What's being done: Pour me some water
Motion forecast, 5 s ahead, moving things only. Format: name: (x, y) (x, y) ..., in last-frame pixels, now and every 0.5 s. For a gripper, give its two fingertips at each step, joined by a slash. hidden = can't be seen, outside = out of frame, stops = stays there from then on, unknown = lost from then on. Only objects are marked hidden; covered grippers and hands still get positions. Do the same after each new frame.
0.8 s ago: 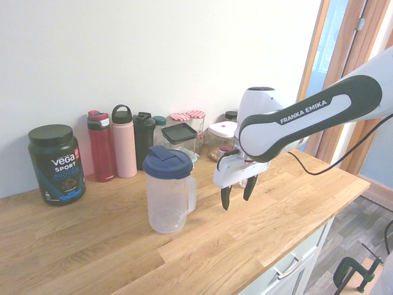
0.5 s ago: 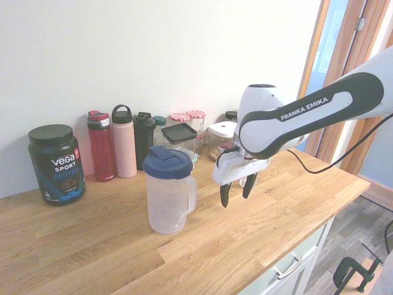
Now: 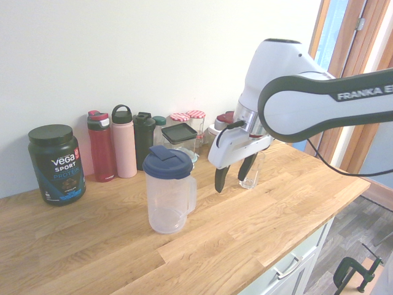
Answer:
clear pitcher with blue lid: (169, 190) (169, 190) (169, 190) (169, 190) (168, 190) (171, 183) (197, 174) (245, 169) (296, 166) (313, 158) (305, 152)
robot gripper: (219, 192)/(241, 181) (185, 202)/(207, 187) (174, 204)/(197, 189) (178, 201)/(194, 189) (180, 200)/(190, 192) (186, 193)/(195, 186) (215, 180)/(222, 175) (265, 172)/(268, 168) (318, 166)/(317, 162) (333, 155)/(331, 152) (322, 145)/(319, 142)

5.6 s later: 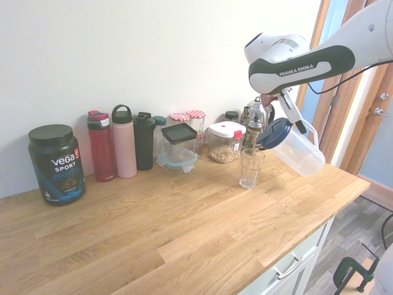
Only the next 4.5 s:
clear pitcher with blue lid: (291, 147) (293, 144) (293, 139) (303, 148) (266, 166) (198, 174) (177, 184) (170, 190) (168, 190) (167, 190)
robot gripper: (304, 133)/(302, 131) (304, 130)/(302, 127) (311, 126)/(308, 124) (323, 138)/(321, 135) (289, 161)/(287, 157) (219, 178)/(223, 174) (191, 195)/(200, 189) (183, 201)/(192, 194) (182, 202)/(192, 196) (184, 209)/(196, 203)

